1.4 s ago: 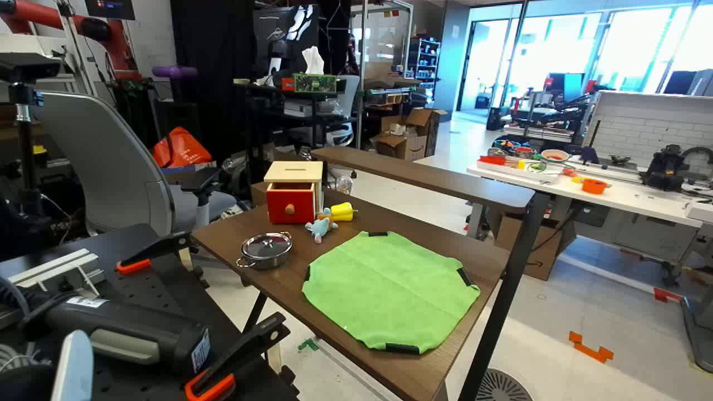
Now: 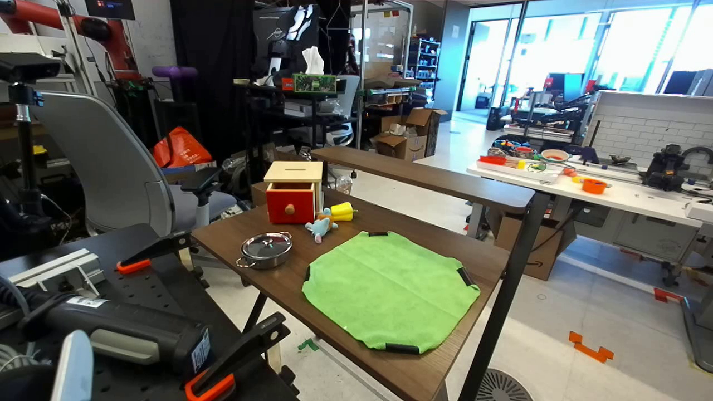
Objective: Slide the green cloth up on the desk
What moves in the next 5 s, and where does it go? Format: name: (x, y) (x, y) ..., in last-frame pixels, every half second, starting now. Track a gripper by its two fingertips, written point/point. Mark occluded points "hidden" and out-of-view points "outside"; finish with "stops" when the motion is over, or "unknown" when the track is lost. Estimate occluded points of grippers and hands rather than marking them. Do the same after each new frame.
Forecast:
gripper: outside outside (329, 71)/(289, 57) (358, 188)/(327, 160) (385, 245)/(356, 214) (394, 265)/(364, 237) (395, 294)/(365, 265) (403, 305)/(373, 275) (419, 305)/(390, 275) (421, 311)/(394, 281) (427, 304)/(401, 276)

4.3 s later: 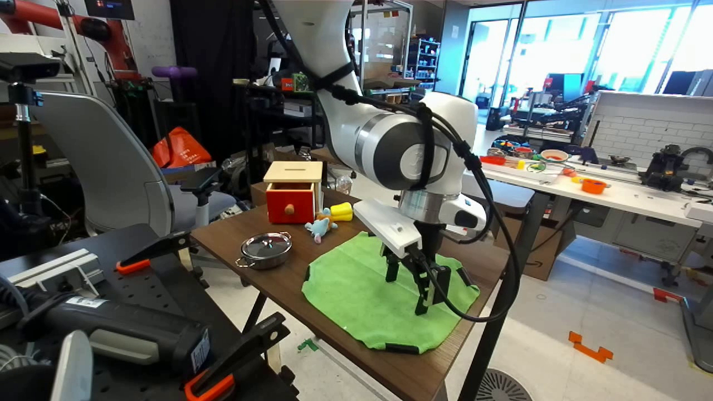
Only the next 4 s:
green cloth: (389, 291) (394, 286) (401, 277) (406, 267) (407, 264) (409, 262) (412, 261) stops
gripper: (420, 313)/(392, 283) (425, 306)/(399, 277) (429, 297)/(404, 270) (431, 284)/(408, 260) (432, 274)/(412, 252) (431, 273)/(411, 252) (436, 272)/(417, 252) (441, 268)/(421, 249) (440, 265)/(420, 246)

